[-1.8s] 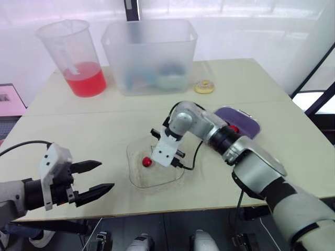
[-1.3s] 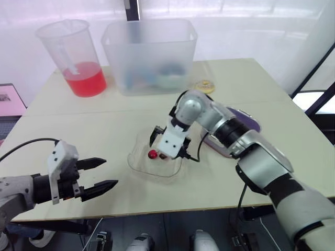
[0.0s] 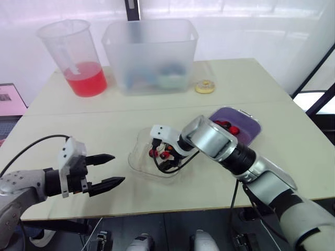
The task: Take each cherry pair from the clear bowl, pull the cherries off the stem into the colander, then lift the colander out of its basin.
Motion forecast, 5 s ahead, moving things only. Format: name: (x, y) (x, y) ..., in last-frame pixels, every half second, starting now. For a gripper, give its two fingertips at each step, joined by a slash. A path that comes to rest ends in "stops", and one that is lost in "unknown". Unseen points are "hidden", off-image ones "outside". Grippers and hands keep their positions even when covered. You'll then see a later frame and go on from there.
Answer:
red cherry: (153, 153) (148, 149) (142, 145) (136, 140) (129, 134) (125, 129) stops
red cherry: (165, 155) (160, 148) (154, 141) (148, 135) (142, 130) (138, 124) (139, 122) (136, 123) (137, 126) (136, 128) (135, 128)
green forked cherry stem: (159, 146) (155, 139) (151, 133) (145, 127) (140, 122) (135, 117) (134, 115) (130, 113) (131, 114) stops
left gripper: (115, 157)/(125, 178) (114, 142)/(125, 161) (114, 128)/(125, 144) (123, 122)/(130, 132) (132, 115)/(136, 120) (140, 109)/(140, 111) (137, 108)/(137, 109) (133, 107)/(134, 108) (135, 107)/(136, 108) stops
right gripper: (162, 151)/(161, 163) (156, 145)/(155, 153) (150, 140)/(150, 143) (144, 134)/(143, 137) (138, 127)/(137, 131) (133, 121)/(135, 130) (140, 105)/(148, 135) (144, 104)/(140, 127) (136, 117)/(132, 125) (134, 119)/(131, 124) (135, 121)/(129, 128)

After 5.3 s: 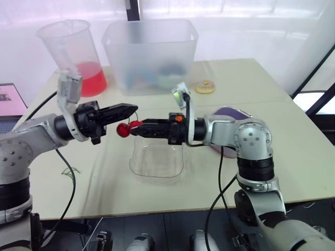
red cherry: (124, 130) (124, 128) (129, 131) (130, 129) (133, 124) (135, 120) (140, 120) (144, 121) (145, 123) (145, 124) hidden
red cherry: (136, 128) (138, 132) (155, 147) (180, 130) hidden hidden hidden hidden hidden hidden hidden
green forked cherry stem: (133, 115) (134, 114) (136, 117) (136, 115) (138, 110) (140, 106) (145, 105) (150, 108) (151, 109) (150, 110) (145, 113)
left gripper: (137, 106)/(138, 108) (140, 106)/(140, 107) (143, 107)/(143, 109) (142, 103)/(143, 105) (144, 98)/(145, 99) (145, 92)/(146, 94) (150, 91)/(151, 93) (156, 94)/(156, 95) (158, 95)/(158, 97) (158, 96)/(159, 97) (153, 95)/(154, 96)
right gripper: (137, 122)/(130, 131) (138, 128)/(134, 134) (154, 144)/(152, 150) (180, 127)/(177, 132) (184, 121)/(182, 131) (187, 115)/(187, 129) (164, 113)/(164, 129) (139, 113)/(138, 128) (132, 117)/(131, 127) (130, 122)/(129, 127) (150, 139)/(149, 144)

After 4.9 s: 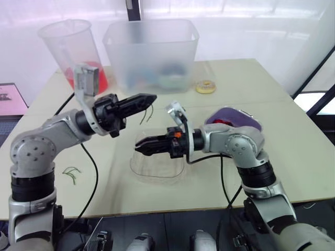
green forked cherry stem: (147, 113) (135, 111) (125, 119) (106, 129) (81, 166) (65, 175) stops
left gripper: (156, 95)/(157, 97) (142, 93)/(143, 95) (131, 102)/(132, 104) (112, 113)/(113, 115) (86, 153)/(87, 155) (72, 156)/(75, 157) (93, 143)/(96, 152) (123, 130)/(125, 148) (147, 120)/(149, 145) (144, 121)/(149, 145) (141, 122)/(150, 146)
right gripper: (135, 145)/(135, 150) (208, 118)/(207, 121) (228, 109)/(225, 114) (233, 100)/(227, 111) (208, 114)/(212, 133) (192, 121)/(198, 143) (214, 128)/(213, 148) (245, 137)/(235, 154) (266, 143)/(250, 157) (248, 140)/(236, 152) (229, 137)/(222, 147)

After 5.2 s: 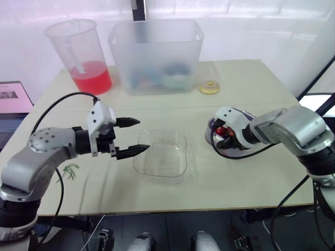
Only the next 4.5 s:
red cherry: (229, 130) (229, 123) (229, 117) (234, 107) (239, 102) (240, 103) (236, 104) (231, 105) (189, 101) (172, 113)
red cherry: (221, 131) (222, 123) (222, 115) (227, 106) (232, 103) (232, 104) (229, 105) (224, 105) (185, 104) (169, 118)
purple colander: (236, 132) (237, 126) (239, 120) (241, 110) (245, 106) (245, 108) (242, 108) (238, 108) (198, 99) (180, 111)
left gripper: (140, 122)/(150, 146) (144, 119)/(153, 143) (148, 116)/(156, 140) (148, 112)/(156, 135) (149, 110)/(155, 134) (150, 111)/(155, 135) (142, 112)/(150, 134) (129, 113)/(140, 133) (105, 130)/(121, 147) (91, 135)/(112, 151)
right gripper: (222, 136)/(216, 145) (224, 133)/(220, 139) (227, 130)/(224, 133) (230, 123)/(227, 127) (233, 120)/(230, 124) (234, 121)/(230, 125) (232, 122)/(228, 126) (228, 121)/(225, 125) (197, 113)/(195, 118) (182, 123)/(181, 128)

